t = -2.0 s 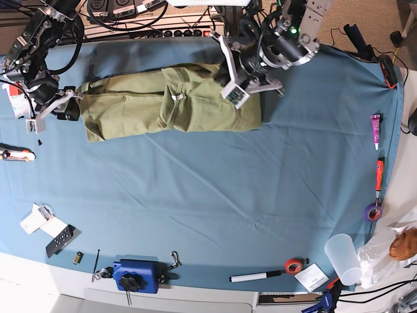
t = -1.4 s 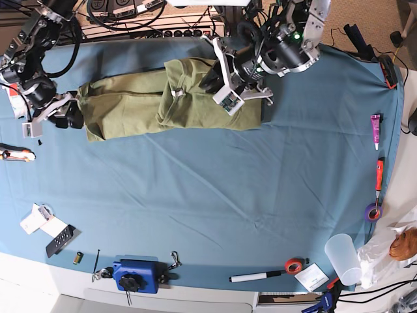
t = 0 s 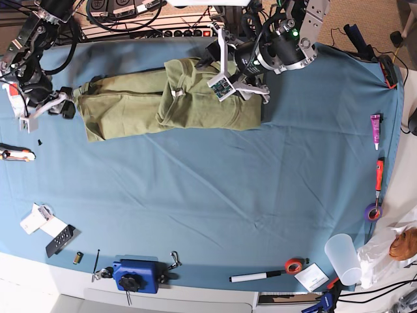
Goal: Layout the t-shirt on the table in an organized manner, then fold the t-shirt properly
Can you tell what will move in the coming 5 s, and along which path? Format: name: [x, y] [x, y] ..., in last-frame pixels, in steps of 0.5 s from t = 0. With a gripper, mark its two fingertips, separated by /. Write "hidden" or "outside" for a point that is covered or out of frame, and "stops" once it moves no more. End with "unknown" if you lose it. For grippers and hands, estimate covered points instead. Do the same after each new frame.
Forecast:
olive green t-shirt: [175, 100] [175, 100] [175, 100] [175, 101] [180, 105] [188, 105] [201, 103] [211, 102] [218, 100] [216, 101] [214, 101]
robot's left gripper: [213, 90]/[198, 70] [191, 70]/[181, 45] [200, 83]/[190, 61] [199, 85]/[197, 83] [210, 109]/[208, 107] [269, 134]/[267, 133] [305, 127]/[302, 126] [334, 114]/[311, 111] [342, 112]/[320, 110] stops
robot's right gripper: [76, 110]/[63, 108] [85, 107]/[74, 104] [85, 107]/[74, 104] [85, 107]/[74, 104] [93, 102]/[82, 101] [98, 99]/[88, 98] [98, 99]/[88, 99] [98, 99]/[88, 99] [126, 101]/[116, 103] [104, 100]/[103, 100] [96, 103]/[94, 103]

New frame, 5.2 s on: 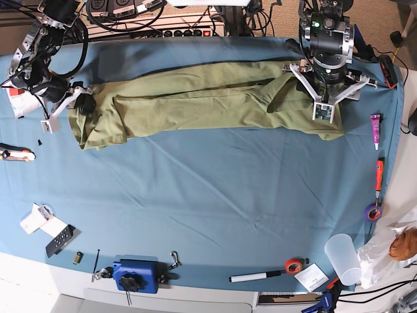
olive green t-shirt: [214, 102] [221, 101] [237, 100] [244, 99] [246, 98] [243, 98] [241, 98] [242, 98] [242, 98] [241, 97] [260, 104]
robot's left gripper: [341, 109]/[318, 106] [389, 112]/[368, 114] outside/[411, 109] outside/[409, 103] outside/[405, 105] outside/[405, 106] [410, 121]/[391, 126] [361, 119]/[341, 118] [346, 106]/[330, 108] [320, 99]/[314, 99] [356, 117]/[354, 118]
robot's right gripper: [94, 104]/[93, 104] [102, 119]/[101, 119] [160, 103]/[159, 104] [184, 83]/[183, 85] [201, 82]/[197, 87] [221, 87]/[215, 99] [161, 112]/[160, 113] [171, 104]/[170, 104] [171, 102]/[170, 103] [171, 102]/[170, 102] [181, 119]/[175, 123]

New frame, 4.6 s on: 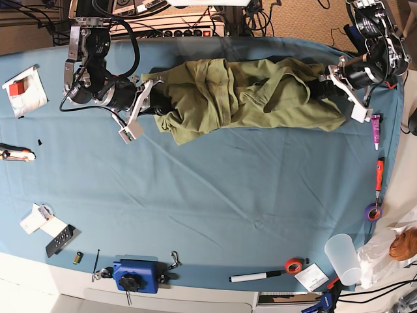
olive green t-shirt: [240, 96] [265, 106] [250, 105] [236, 104] [224, 104] [220, 106] [219, 108] [218, 104] stops
robot's left gripper: [318, 100]/[316, 100] [360, 120]/[359, 120] [329, 126]/[327, 125] [241, 115]/[239, 112] [205, 116]/[203, 114] [185, 118]/[169, 99] [213, 110]/[200, 99] [192, 82]/[185, 77] [172, 84]/[167, 77] [250, 122]/[242, 117] [268, 129]/[260, 126]
robot's right gripper: [171, 102]/[170, 103] [185, 126]/[177, 132] [170, 147]/[162, 152] [118, 156]/[110, 157] [118, 156]/[110, 157] [118, 156]/[110, 157] [118, 158]/[110, 159] [121, 160]/[113, 161] [144, 156]/[139, 161] [206, 127]/[200, 135] [204, 119]/[197, 124]

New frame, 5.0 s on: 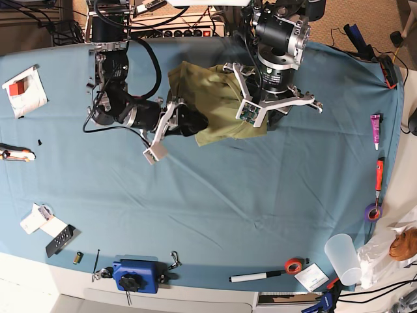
olive green t-shirt: [217, 102] [217, 102] [217, 102] [217, 102] [217, 102] [217, 102] [223, 101] [233, 104] [183, 119] [169, 131] [179, 149]
robot's left gripper: [268, 129]/[260, 126] [268, 129]/[260, 126] [266, 129]/[258, 126] [263, 126]/[254, 122] [262, 121]/[253, 117] [261, 121]/[253, 118] [260, 124]/[252, 121] [260, 124]/[252, 120] [264, 113]/[256, 110] [263, 115]/[255, 111] [261, 118]/[253, 115]
robot's right gripper: [204, 119]/[197, 124] [179, 142]/[170, 151] [165, 102]/[153, 112] [167, 101]/[155, 111] [163, 96]/[149, 106] [177, 93]/[165, 98] [191, 90]/[180, 96] [204, 92]/[202, 93] [147, 121]/[145, 123] [126, 143]/[124, 146] [159, 169]/[157, 172]

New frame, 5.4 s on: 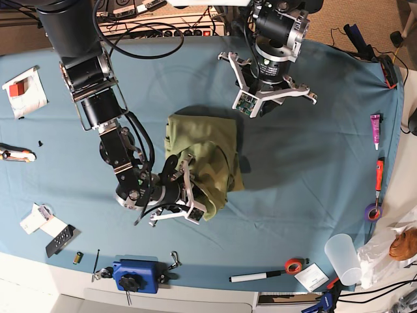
robot's left gripper: [261, 118]/[253, 114] [261, 118]/[253, 115] [247, 125]/[246, 124] [247, 125]/[246, 124] [247, 124]/[246, 124] [258, 130]/[257, 130] [318, 143]/[317, 143] [337, 116]/[336, 116] [339, 91]/[338, 91] [341, 51]/[340, 50] outside
robot's right gripper: [193, 187]/[192, 190] [199, 191]/[195, 198] [198, 207]/[198, 207] [206, 148]/[206, 148] [210, 166]/[210, 166] [213, 184]/[212, 184] [196, 212]/[195, 212] [170, 174]/[170, 174] [132, 112]/[131, 112] [114, 30]/[114, 31] outside

